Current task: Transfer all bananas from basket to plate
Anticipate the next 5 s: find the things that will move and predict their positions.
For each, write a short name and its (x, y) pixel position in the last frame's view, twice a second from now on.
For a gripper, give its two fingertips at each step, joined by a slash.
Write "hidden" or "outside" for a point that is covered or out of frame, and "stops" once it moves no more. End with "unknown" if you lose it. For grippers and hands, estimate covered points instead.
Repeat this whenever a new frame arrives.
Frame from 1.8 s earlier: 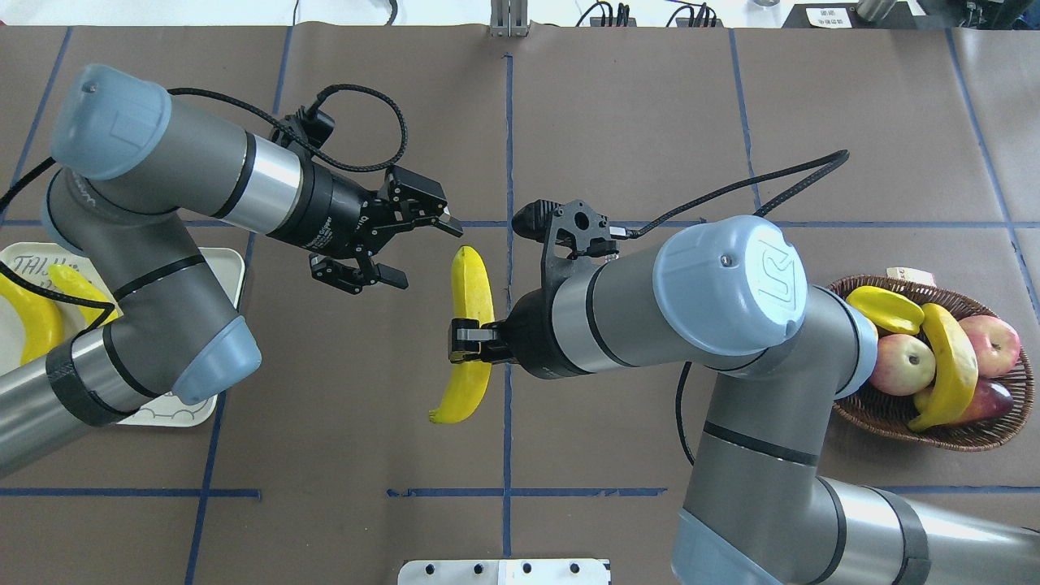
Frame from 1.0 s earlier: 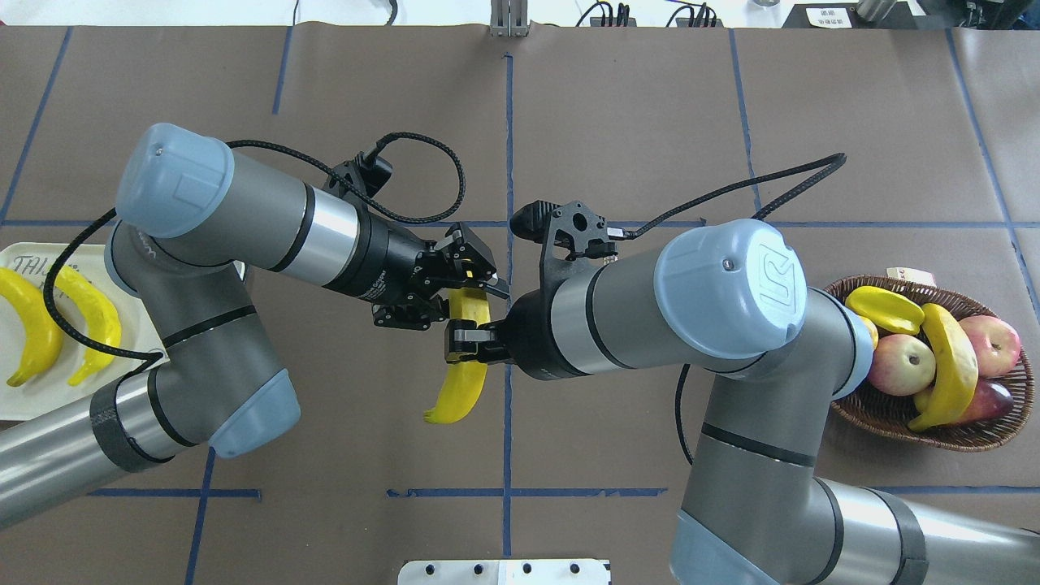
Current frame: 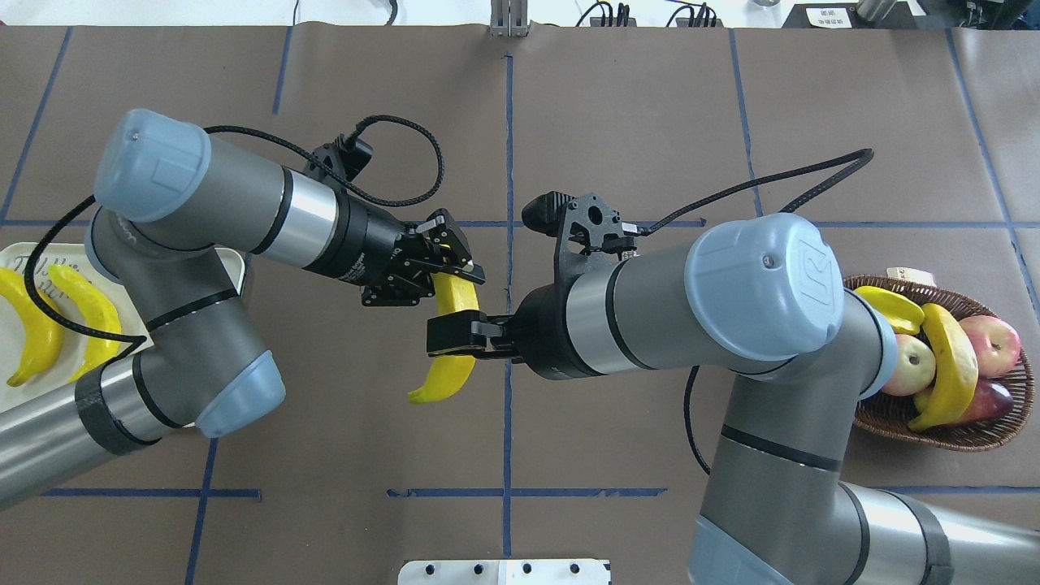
bright yellow banana: (452, 325) (311, 319) (170, 313) (140, 314) (148, 317) stops
darker yellow banana: (949, 367) (949, 367) (949, 367) (949, 367) (949, 367) (949, 367) (949, 367) (949, 367) (952, 366) (956, 365) (934, 333)
robot's left gripper: (459, 292)/(477, 278) (294, 256)/(312, 246) (160, 284)/(179, 278) (122, 293)/(156, 283) (102, 291)/(160, 274) (116, 278)/(172, 260) (141, 265)/(195, 240) (149, 262)/(203, 236) stops
robot's right gripper: (436, 346)/(511, 353) (484, 328)/(555, 337) (509, 313)/(578, 323) (514, 306)/(582, 317) (532, 298)/(600, 311) (684, 298)/(748, 310) (848, 344)/(916, 351) (918, 365)/(983, 377) (929, 367)/(994, 380) (936, 370)/(980, 379) (978, 347)/(1005, 354)

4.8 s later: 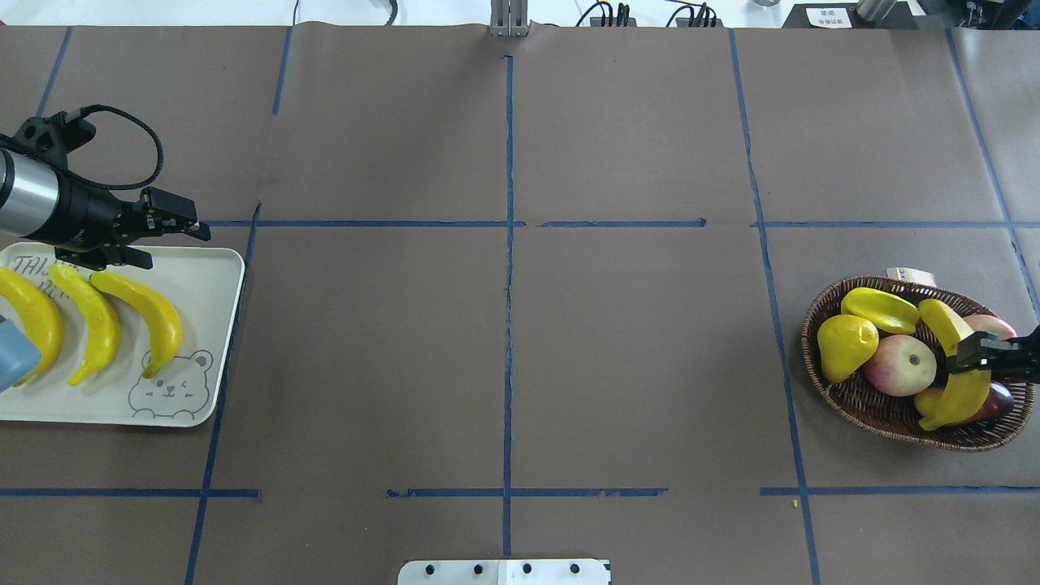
darker yellow banana: (959, 364) (897, 286) (829, 209) (610, 239) (523, 275) (512, 287) (509, 291) (503, 295) (469, 293) (376, 290) (260, 299)
robot's left gripper: (153, 261)/(206, 235) (154, 260)/(207, 235) (186, 250)/(238, 222) (290, 231)/(339, 190) (402, 253)/(449, 207) (460, 261)/(509, 215) (484, 273)/(532, 231) (507, 265)/(524, 251) (497, 263)/(514, 248) (367, 254)/(383, 243) (213, 266)/(231, 258)
robot's right gripper: (950, 366)/(978, 372) (1012, 298)/(1035, 306) (813, 205)/(834, 213) (590, 239)/(616, 248) (514, 277)/(541, 283) (499, 287)/(526, 292) (497, 288)/(525, 293) (495, 287)/(527, 293) (484, 280)/(549, 293) (489, 270)/(555, 285) (495, 265)/(560, 279)

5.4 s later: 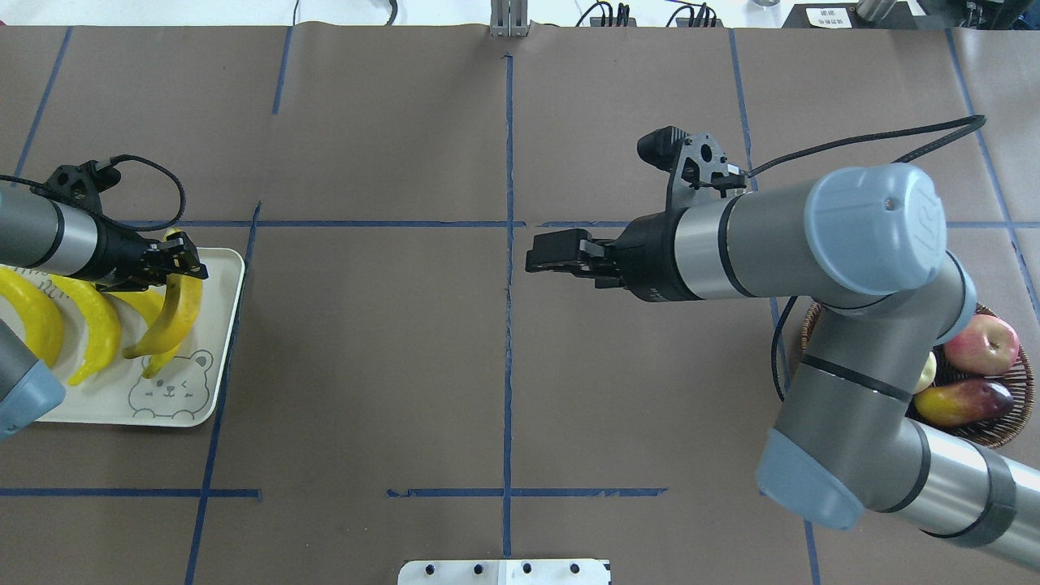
darker yellow banana: (174, 305) (184, 312) (194, 314) stops
robot's left gripper: (186, 280)/(204, 273) (178, 280)/(196, 273) (159, 281)/(209, 260) (111, 247)/(167, 230) outside/(14, 181) outside outside stops
robot's right gripper: (532, 262)/(595, 277) (637, 239)/(695, 251) (738, 201)/(795, 212) (861, 178)/(923, 171) (1022, 168)/outside outside outside outside outside outside outside

